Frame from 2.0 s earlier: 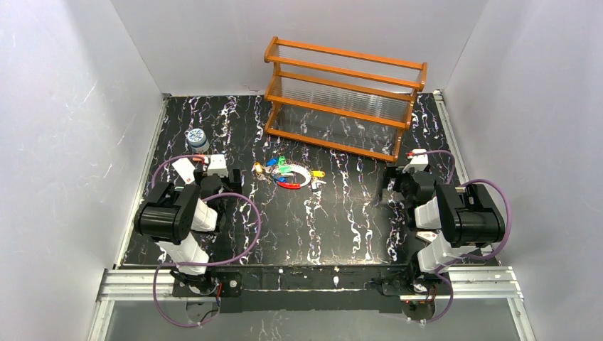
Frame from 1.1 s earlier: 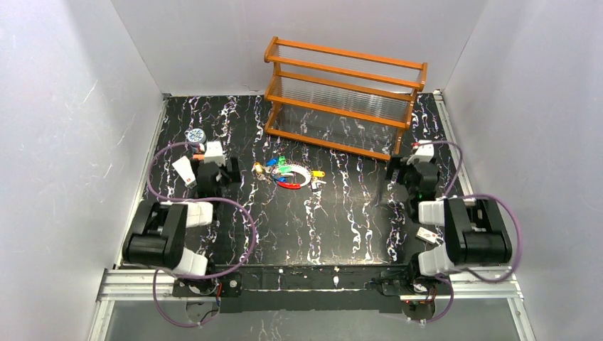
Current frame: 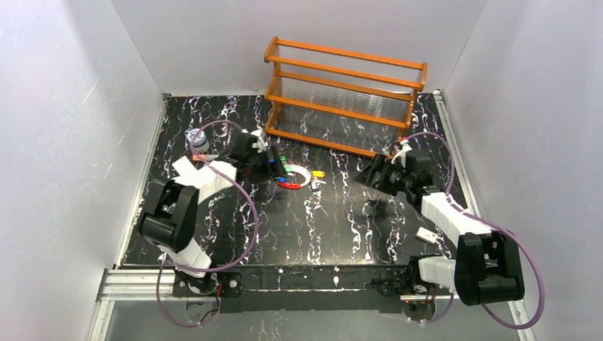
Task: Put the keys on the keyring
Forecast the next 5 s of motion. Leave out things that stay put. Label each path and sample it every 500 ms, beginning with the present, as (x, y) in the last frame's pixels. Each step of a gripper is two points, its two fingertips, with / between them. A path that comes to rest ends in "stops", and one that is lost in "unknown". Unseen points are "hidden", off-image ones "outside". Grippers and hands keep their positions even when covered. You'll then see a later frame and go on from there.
large metal keyring with red handle and tagged keys: (293, 176) (293, 176) (296, 179) (304, 198) (304, 197) (304, 198) (302, 202) stops
key with green tag: (281, 161) hidden hidden hidden (286, 175) (286, 175) (290, 178) (290, 178) hidden (291, 182) (291, 182)
robot's left gripper: (270, 179)/(286, 173) (293, 177)/(311, 177) (307, 186)/(323, 187) (316, 194)/(330, 194) (282, 196)/(295, 188) (282, 206)/(291, 198) (287, 201)/(293, 195) (285, 202)/(288, 200) (299, 217)/(302, 215) (289, 211)/(297, 207) (277, 206)/(284, 201)
robot's right gripper: (355, 177)/(373, 184) (346, 183)/(364, 188) (346, 186)/(363, 189) (343, 180)/(359, 182) (323, 178)/(336, 178) (311, 188)/(321, 187) (311, 205)/(318, 205) (310, 195)/(320, 194) (288, 190)/(297, 188) (308, 187)/(328, 182) (315, 198)/(326, 196)

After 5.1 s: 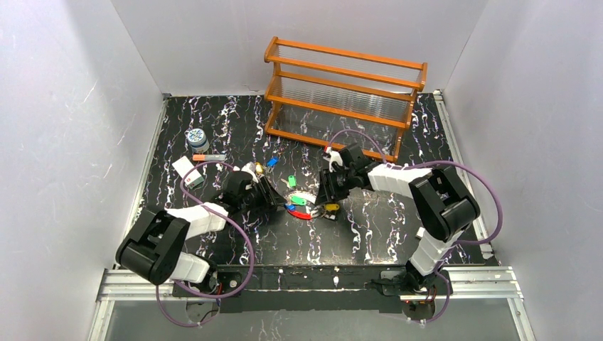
robot's left gripper: (279, 206)/(286, 201) (281, 200)/(288, 197) (276, 201)/(283, 198) (276, 212)/(282, 209) (284, 204)/(287, 203) (279, 202)/(283, 200) (284, 214)/(288, 212) (289, 216)/(293, 214) stops
robot's right gripper: (315, 204)/(323, 202) (303, 219)/(315, 216) (304, 190)/(315, 188) (308, 202)/(316, 201) (310, 217)/(315, 217) (311, 211)/(322, 210) (304, 217)/(313, 214) (307, 224)/(313, 222) (309, 219)/(318, 216) (302, 216)/(308, 213) (301, 225)/(307, 223)

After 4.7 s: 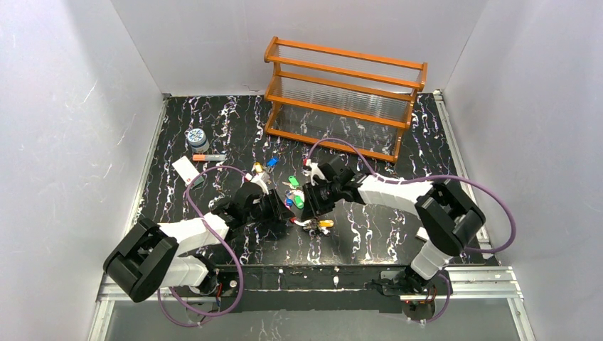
robot's left gripper: (290, 217)/(294, 215) (290, 216)/(294, 214) (289, 214)/(293, 212) (281, 218)/(286, 216) (285, 213)/(289, 212) (275, 203)/(279, 202) (281, 214)/(286, 212) (286, 212)/(290, 210) stops
robot's right gripper: (302, 219)/(308, 217) (297, 228)/(302, 226) (294, 219)/(299, 216) (317, 214)/(326, 213) (308, 223)/(314, 223) (301, 222)/(310, 221) (307, 220)/(314, 218) (302, 220)/(308, 218) (303, 223)/(309, 220) (301, 224)/(309, 221) (306, 221)/(308, 220)

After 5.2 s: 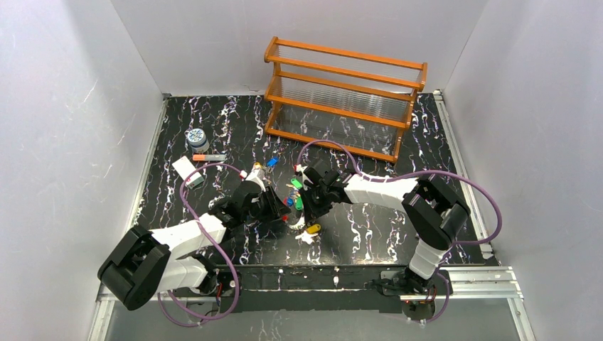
large metal keyring with red handle and tagged keys: (296, 210) (296, 210) (295, 210) (300, 209) (308, 212) (305, 209) (305, 200) (303, 197) (302, 201) (304, 211) (301, 220)
key with green tag: (295, 184) (295, 184) (295, 184) (297, 193) (300, 215) (297, 207) (299, 197) (295, 190) (293, 189) (304, 196) (299, 197)
robot's left gripper: (286, 212)/(290, 210) (286, 212)/(290, 210) (285, 212)/(289, 210) (285, 196)/(290, 196) (284, 187)/(289, 187) (288, 187)/(294, 190) (286, 186)/(291, 190) (284, 187)/(290, 191) (283, 191)/(289, 195) (289, 198)/(295, 203) (294, 200)/(298, 207)
robot's right gripper: (306, 221)/(308, 220) (305, 223)/(307, 223) (305, 220)/(305, 220) (306, 208)/(306, 208) (307, 192)/(307, 192) (305, 199)/(305, 199) (309, 179)/(309, 179) (305, 175)/(305, 175) (306, 211)/(306, 211) (306, 218)/(306, 218) (308, 217)/(308, 217)

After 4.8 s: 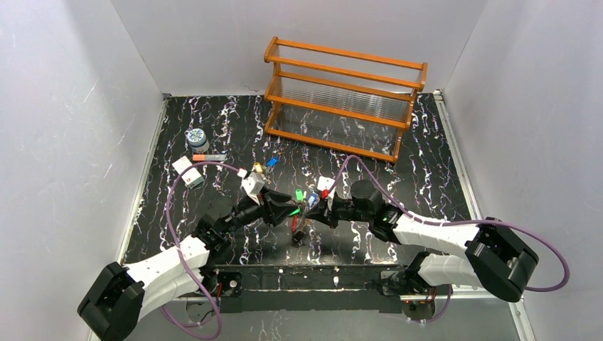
large metal keyring with red handle and tagged keys: (301, 219) (303, 222) (305, 226) (304, 231) (301, 235) (301, 236) (299, 241) (298, 244) stops
key with green tag: (300, 196) (299, 201) (298, 205) (296, 209) (296, 207) (296, 207) (295, 212) (294, 215) (295, 216) (297, 219) (299, 222)
robot's left gripper: (292, 198)/(297, 205) (297, 204)/(300, 210) (305, 218)/(308, 224) (309, 226)/(311, 232) (298, 217)/(302, 224) (303, 223)/(306, 232) (305, 230)/(308, 239) (307, 235)/(309, 244) (308, 235)/(310, 244) (305, 227)/(307, 236) (299, 226)/(301, 232)
robot's right gripper: (306, 214)/(306, 214) (312, 221)/(312, 221) (313, 217)/(313, 217) (313, 220)/(313, 220) (315, 232)/(315, 232) (312, 235)/(312, 235) (310, 234)/(310, 234) (309, 238)/(309, 238) (306, 236)/(306, 236) (305, 231)/(305, 231) (305, 230)/(305, 230)

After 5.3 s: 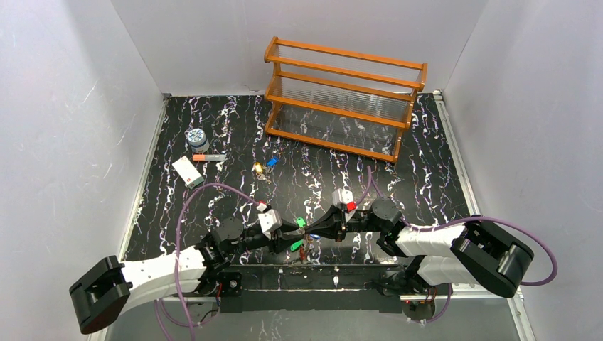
robot's left gripper: (301, 229)/(303, 236) (304, 228)/(306, 232) (306, 228)/(307, 232) (307, 230)/(307, 230) (306, 227)/(307, 231) (307, 227)/(307, 227) stops
robot's right gripper: (305, 230)/(305, 230) (305, 229)/(305, 229) (304, 229)/(304, 229) (304, 227)/(304, 227) (304, 226)/(304, 226) (304, 229)/(305, 216) (311, 226)/(315, 207) (313, 239)/(313, 234) (316, 235)/(317, 222) (312, 234)/(313, 223) (313, 242)/(312, 233)

